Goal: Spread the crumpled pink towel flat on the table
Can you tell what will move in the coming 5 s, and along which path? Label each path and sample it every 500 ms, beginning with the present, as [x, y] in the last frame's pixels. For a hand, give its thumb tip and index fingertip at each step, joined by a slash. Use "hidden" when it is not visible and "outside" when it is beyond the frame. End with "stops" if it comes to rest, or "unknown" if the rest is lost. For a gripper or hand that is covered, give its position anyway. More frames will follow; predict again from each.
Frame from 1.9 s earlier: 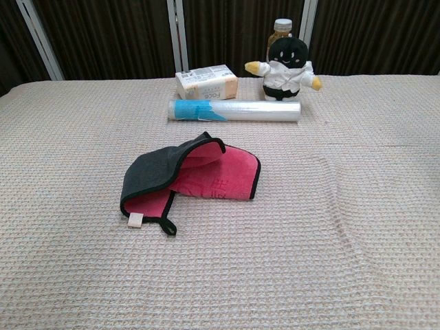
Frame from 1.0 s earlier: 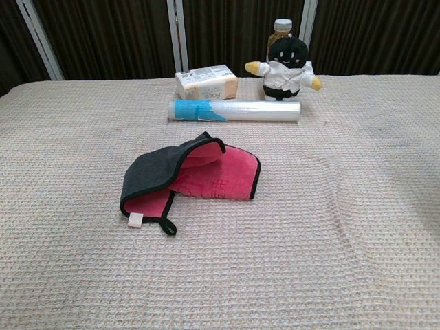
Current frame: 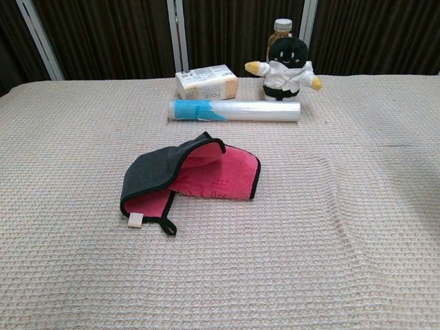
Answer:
pink and grey towel: [189, 176] [189, 176] [189, 176] [190, 177] [190, 177] [190, 177] [190, 177] [191, 168] [195, 124] [236, 94] [232, 84]
left robot hand: outside [121, 223]/[141, 188] [141, 233]/[157, 203] [166, 243]/[178, 220] [177, 243]/[185, 223] [173, 236]/[179, 219] [172, 229]/[173, 220] [169, 200]/[166, 195] [171, 82]/[174, 74] outside outside

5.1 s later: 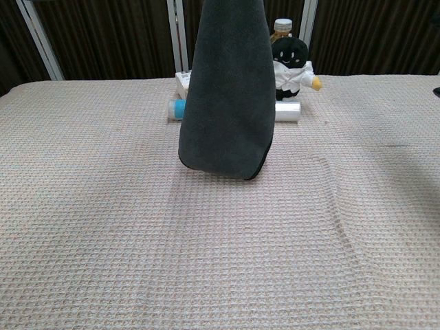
pink and grey towel: [229, 82] [235, 81] [250, 81] [258, 84] [260, 87] [261, 90] [267, 89] [281, 84] [291, 78] [296, 65] [290, 60]
right robot hand: [434, 91]/[432, 21] [404, 101]/[391, 49] [391, 81]/[380, 33] [359, 79]/[343, 34] [326, 92]/[310, 53] [311, 102]/[301, 74] [315, 104]/[310, 91] [328, 99]/[323, 91] [342, 90]/[338, 83] [366, 68]/[363, 60] [385, 36]/[383, 30]

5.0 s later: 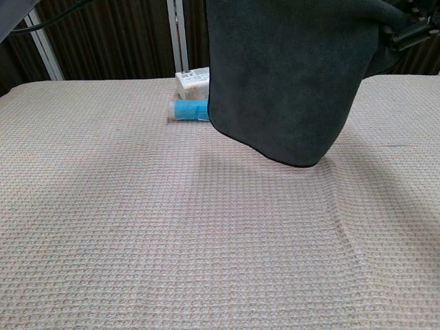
pink and grey towel: [290, 60] [280, 63] [279, 66] [286, 88] [292, 130] [296, 160] [298, 179] [299, 187] [300, 192] [301, 201] [302, 209]
left robot hand: outside outside outside [175, 32]/[173, 27] [148, 97]/[143, 92] [144, 139]/[139, 134] [151, 168]/[146, 163] [153, 192]/[149, 187] [155, 206]/[151, 202] [148, 218]/[143, 213] [140, 225]/[136, 220]
right robot hand: [385, 36]/[383, 30] [372, 12]/[370, 7] [366, 15]/[364, 10] [378, 50]/[374, 44] [387, 109]/[378, 102] [393, 149]/[380, 142] [393, 181]/[375, 169] [392, 201]/[368, 186] [394, 207]/[367, 192] [399, 223]/[366, 206] [401, 232]/[369, 212]

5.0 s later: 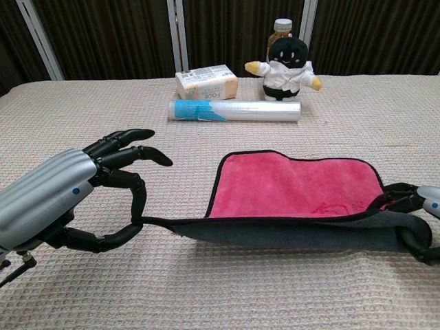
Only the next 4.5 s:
pink and grey towel: [302, 209] [302, 215] [302, 215] [302, 215] [302, 215] [301, 218] [302, 221] [306, 227] [307, 234] [307, 234]
left robot hand: [140, 225]/[136, 220] [133, 254]/[166, 193] [115, 230]/[151, 162] [53, 209]/[88, 115] [14, 184]/[44, 81] [17, 190]/[49, 89] [16, 189]/[47, 86] [15, 189]/[47, 85] [14, 188]/[45, 83] [5, 186]/[36, 82]
right robot hand: [401, 232]/[369, 212] [401, 252]/[367, 191] [428, 227]/[390, 166] [434, 219]/[386, 171] [398, 240]/[349, 195] [383, 245]/[340, 217] [407, 268]/[360, 237] [439, 296]/[384, 259] [439, 320]/[410, 281] [439, 265]/[413, 215]

